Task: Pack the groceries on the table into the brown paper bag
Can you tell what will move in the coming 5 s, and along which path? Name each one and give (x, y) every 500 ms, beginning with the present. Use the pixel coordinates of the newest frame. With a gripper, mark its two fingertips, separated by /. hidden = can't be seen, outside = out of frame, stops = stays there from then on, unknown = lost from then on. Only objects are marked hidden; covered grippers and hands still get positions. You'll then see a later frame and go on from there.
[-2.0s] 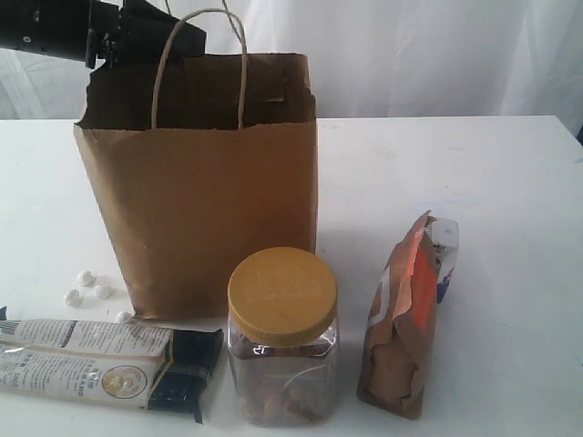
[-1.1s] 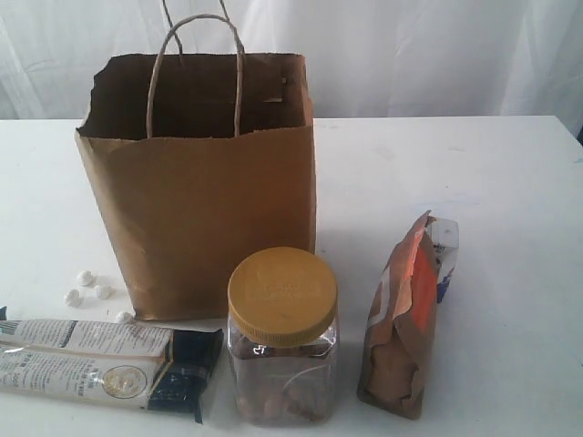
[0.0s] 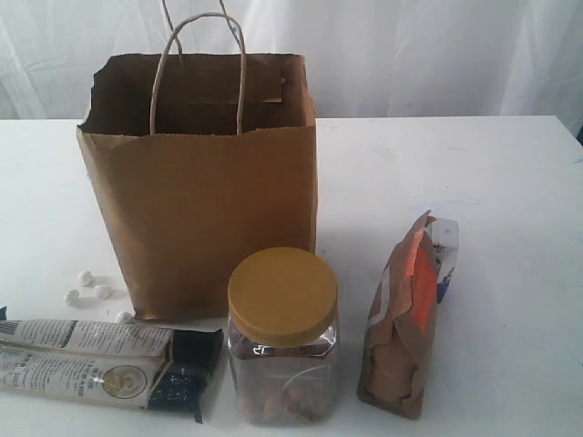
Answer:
robot's right gripper: outside outside outside outside outside outside outside outside outside outside (556, 321)/(556, 321)

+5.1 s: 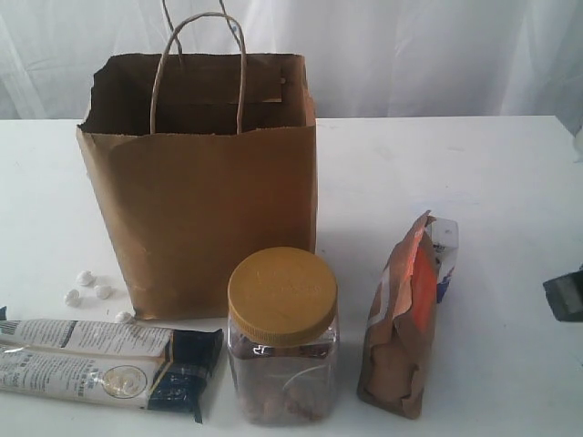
brown pouch with orange label: (401, 316) (401, 316) (401, 316) (401, 316) (401, 316) (401, 316) (401, 316) (401, 316) (401, 316) (402, 316) (447, 314)
clear jar with yellow lid: (283, 337) (283, 337) (283, 337) (283, 337) (283, 337) (283, 337) (282, 337) (276, 340) (272, 342) (276, 342) (296, 346)
robot's right gripper: (557, 306)/(557, 306) (451, 113)/(452, 113) (447, 119)/(447, 119) (496, 160)/(497, 160) (481, 138)/(481, 138) (413, 154)/(431, 150) (416, 189)/(447, 184) (365, 241)/(447, 238) (355, 301)/(434, 299) (373, 327)/(452, 328) (405, 314)/(448, 309)

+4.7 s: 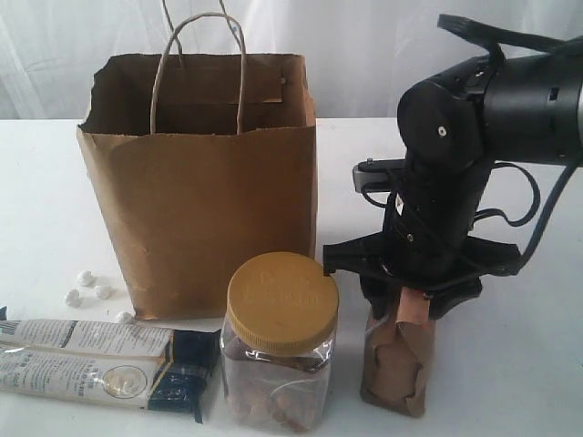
brown pouch with orange label: (404, 317) (476, 311) (463, 269) (522, 132) (360, 30) (254, 10) (235, 38) hidden hidden hidden hidden
blue and white milk carton: hidden (431, 258) (425, 246) stops
clear jar with yellow lid: (279, 342) (308, 349) (253, 357) stops
robot's right gripper: (381, 327)/(440, 325) (451, 308)/(494, 298) (438, 263)/(482, 256) (507, 137)/(560, 128) outside outside (230, 14)/(265, 11) (220, 26)/(257, 22) (223, 28)/(264, 24) (257, 7)/(288, 5) (480, 109)/(493, 103)

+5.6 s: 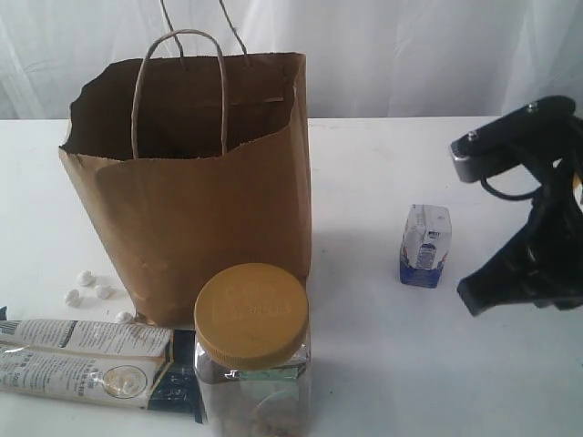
blue and white milk carton: (425, 246) (425, 246) (425, 246) (425, 246) (425, 246) (425, 246) (425, 246) (424, 247) (427, 258) (428, 271) (440, 171)
robot's right gripper: (534, 290)/(547, 284) (484, 348)/(495, 344) (414, 133)/(450, 128) (436, 174)/(470, 167) (403, 180)/(469, 173) (396, 205)/(458, 212) (388, 226)/(448, 233) (399, 234)/(445, 238) (413, 223)/(460, 220) (405, 255)/(454, 251) (435, 163)/(491, 160)

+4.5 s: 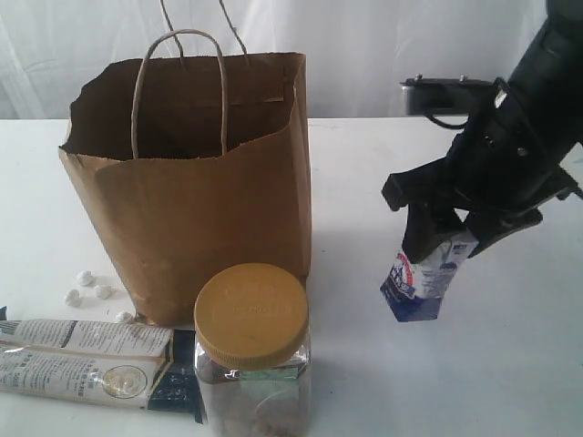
blue and white milk carton: (428, 271) (440, 171) hidden hidden hidden hidden hidden hidden hidden hidden hidden
robot's right gripper: (405, 255)/(454, 251) (435, 163)/(491, 160) outside outside outside (457, 144)/(457, 144) (450, 376)/(450, 376) (440, 388)/(440, 388) (423, 394)/(423, 394) (424, 372)/(424, 372) (372, 313)/(372, 313)

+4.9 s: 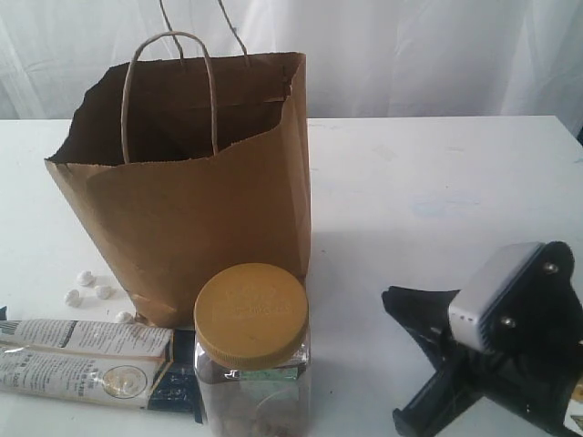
clear jar with yellow lid: (253, 357) (253, 357) (253, 357) (253, 357) (253, 357) (253, 357) (253, 357) (242, 356) (256, 344) (250, 347) (241, 357)
robot's right gripper: (388, 297)/(388, 297) (330, 371)/(330, 371) (351, 396)/(362, 375) (339, 435)/(373, 325) (352, 435)/(371, 364) (344, 426)/(362, 358) outside/(360, 344) outside/(301, 324) (300, 394)/(332, 304) outside/(297, 347) outside/(321, 358)

